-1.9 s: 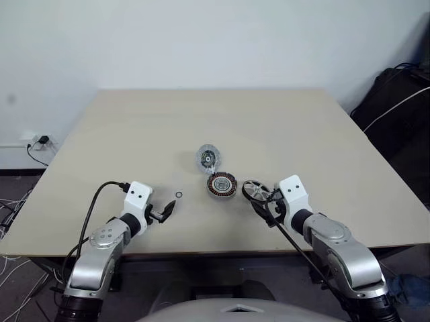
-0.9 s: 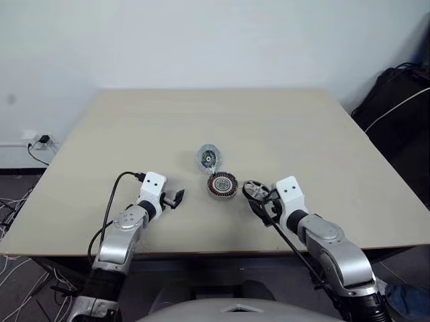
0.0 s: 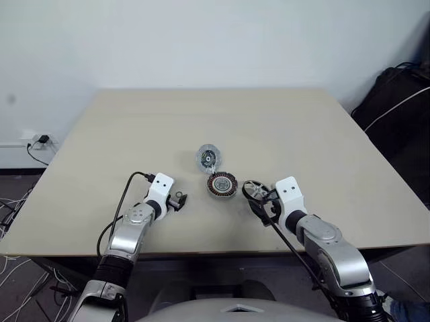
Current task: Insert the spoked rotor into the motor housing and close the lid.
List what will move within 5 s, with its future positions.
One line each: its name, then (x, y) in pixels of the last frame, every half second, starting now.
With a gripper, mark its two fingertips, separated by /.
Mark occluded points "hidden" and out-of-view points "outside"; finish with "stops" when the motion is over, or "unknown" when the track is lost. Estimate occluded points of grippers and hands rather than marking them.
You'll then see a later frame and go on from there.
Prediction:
small metal ring: (179, 195) (177, 195) (183, 192) (203, 187) (223, 182) (223, 183) (222, 183) (220, 183) hidden hidden hidden
left gripper: (167, 188)/(187, 195) (174, 193)/(185, 195) (182, 190)/(185, 191) (202, 184)/(206, 186) (222, 179)/(226, 181) (220, 179)/(228, 181) (217, 177)/(230, 181) (207, 177)/(212, 179) (190, 186)/(192, 187) (191, 195)/(193, 197) (193, 198)/(196, 199)
right gripper: (249, 200)/(273, 188) (247, 199)/(272, 188) (248, 199)/(272, 187) (248, 199)/(272, 188) (248, 199)/(271, 188) (247, 199)/(271, 188) (246, 199)/(270, 188) (236, 191)/(258, 180) (219, 184)/(227, 178) (215, 183)/(218, 180) (213, 183)/(215, 181)

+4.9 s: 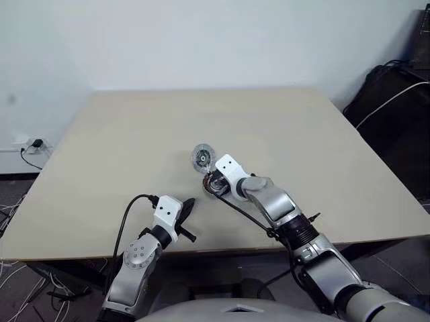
right gripper: (213, 183)/(216, 180) (211, 184)/(213, 181) (210, 184)/(213, 181) (211, 184)/(214, 181) (211, 184)/(213, 181) (211, 183)/(214, 180) (212, 182)/(214, 180) (210, 184)/(213, 181) (223, 176)/(226, 173) (256, 184)/(276, 178) (266, 193)/(277, 186)

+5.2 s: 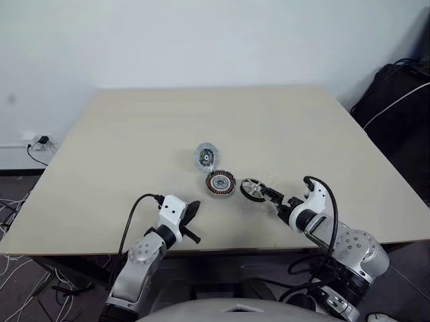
spoked rotor: (255, 190) (253, 189) (247, 191) (249, 183) (251, 176) (236, 174) (214, 176) (216, 178) (216, 180) stops
right gripper: (262, 196)/(262, 189) (267, 195)/(263, 185) (257, 191)/(253, 178) (257, 188)/(255, 179) (258, 185)/(257, 179) (244, 182)/(243, 175) (224, 184)/(222, 177) (225, 184)/(223, 177) (226, 185)/(220, 170) (223, 186)/(219, 169) (216, 187)/(218, 171)

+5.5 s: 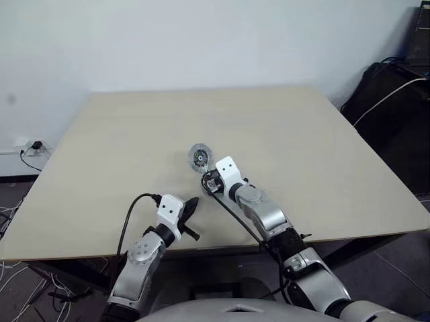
spoked rotor: (214, 182) (214, 182) (214, 182) (215, 181) (216, 182) (223, 193) (225, 197) (223, 197) (222, 197) (223, 196) (226, 193)
motor housing with copper coils: (215, 184) (215, 184) (215, 184) (216, 183) (216, 184) (223, 195) (225, 199) (223, 199) (222, 199) (223, 198) (226, 195)
round silver motor lid: (200, 158) (200, 158) (200, 158) (201, 158) (202, 159) (223, 166) (231, 169) (232, 168) (232, 168) (233, 168) (242, 169)
right gripper: (209, 188)/(218, 172) (211, 190)/(216, 173) (213, 192)/(215, 173) (216, 193)/(218, 173) (215, 196)/(219, 172) (216, 205)/(229, 184) (214, 203)/(230, 185) (209, 194)/(221, 178) (223, 206)/(227, 187) (225, 210)/(228, 188) (226, 208)/(230, 183)

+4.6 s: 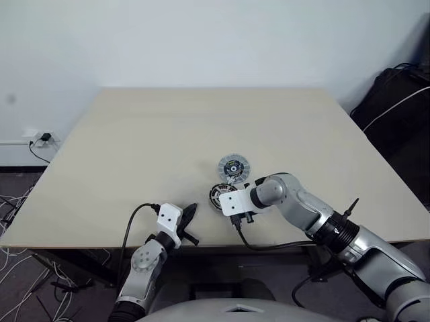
round silver motor lid: (234, 168) (244, 170) (255, 180) (257, 187) (255, 185) (253, 186) (252, 185) (250, 184) (242, 183) (227, 188) (224, 192)
left gripper: (196, 203)/(198, 205) (197, 197)/(199, 198) (199, 195)/(201, 196) (199, 192)/(201, 193) (201, 190)/(203, 192) (202, 190)/(204, 191) (202, 194)/(204, 195) stops
right gripper: (224, 210)/(228, 187) (226, 208)/(231, 182) (221, 206)/(236, 183) (211, 202)/(236, 184) (210, 178)/(237, 162) (223, 125)/(242, 112) (248, 155)/(258, 143) (249, 190)/(252, 178) (246, 189)/(250, 180) (230, 190)/(233, 184) (224, 192)/(227, 186)

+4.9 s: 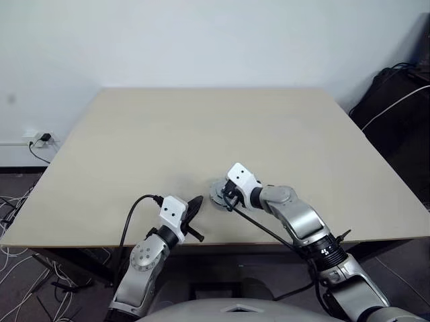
left gripper: (202, 195)/(204, 197) (202, 195)/(204, 196) (202, 196)/(204, 197) (201, 196)/(203, 198) (201, 197)/(203, 198) (201, 197)/(203, 198) (201, 198)/(203, 199) (199, 195)/(201, 197) (194, 189)/(196, 190) (193, 184)/(196, 187) (208, 188)/(209, 190)

